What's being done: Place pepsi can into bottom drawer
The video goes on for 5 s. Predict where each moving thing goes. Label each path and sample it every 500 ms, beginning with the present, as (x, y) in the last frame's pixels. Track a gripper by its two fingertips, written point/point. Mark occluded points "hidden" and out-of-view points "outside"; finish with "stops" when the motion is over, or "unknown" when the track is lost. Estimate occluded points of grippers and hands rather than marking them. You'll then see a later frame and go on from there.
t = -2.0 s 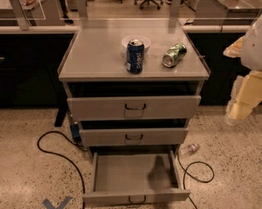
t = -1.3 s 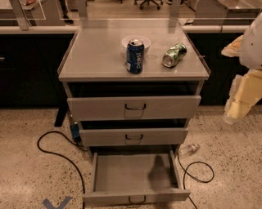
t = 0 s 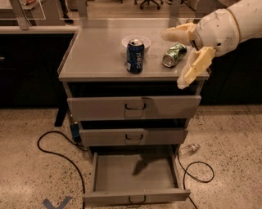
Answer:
robot gripper: (181, 86)/(163, 35) (170, 84)/(158, 37) (159, 83)/(154, 38) (156, 80)/(157, 36) (154, 77)/(159, 33) (152, 87)/(168, 40) (149, 92)/(165, 48) (138, 85)/(158, 43) (128, 78)/(150, 39) (117, 73)/(142, 35) (114, 68)/(141, 29)

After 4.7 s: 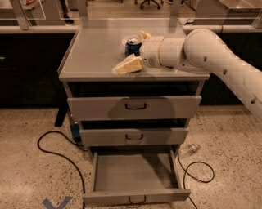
blue pepsi can: (133, 56) (134, 56) (133, 56) (133, 56) (133, 56) (133, 56) (131, 56) (128, 56) (127, 56) (128, 58) (136, 78)
robot gripper: (114, 71)/(140, 33) (114, 66)/(142, 28) (112, 63)/(142, 28) (111, 63)/(141, 31) (112, 65)/(145, 35) (113, 68)/(150, 40) (116, 65)/(143, 44) (120, 59)/(136, 47) (121, 58)/(134, 48) (121, 62)/(135, 50) (130, 81)/(144, 69)

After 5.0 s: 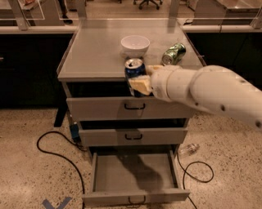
blue pepsi can: (136, 78) (137, 83) (139, 95) (142, 110) (145, 125) (146, 129) (147, 132) (148, 144) (150, 173) (149, 173) (145, 172)
robot gripper: (130, 81)/(144, 69) (130, 87)/(145, 73) (132, 99)/(147, 85) (135, 113)/(149, 100) (138, 128)/(152, 116) (139, 132)/(153, 120) (141, 135)/(153, 125) (142, 146)/(154, 138) (145, 173)/(156, 166) (143, 174)/(155, 167) (139, 173)/(151, 166)

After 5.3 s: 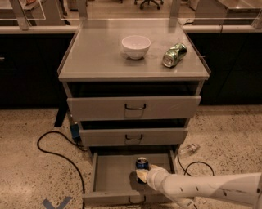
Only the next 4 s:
blue pepsi can: (142, 171) (142, 172) (141, 174) (140, 178) (139, 176) (138, 169) stops
robot gripper: (137, 171)/(149, 166) (136, 173)/(148, 168) (136, 174)/(148, 170) (134, 179)/(146, 175) (133, 177)/(145, 174) (133, 170)/(144, 167) (132, 167)/(144, 165) (132, 167)/(145, 165) (132, 167)/(147, 166)

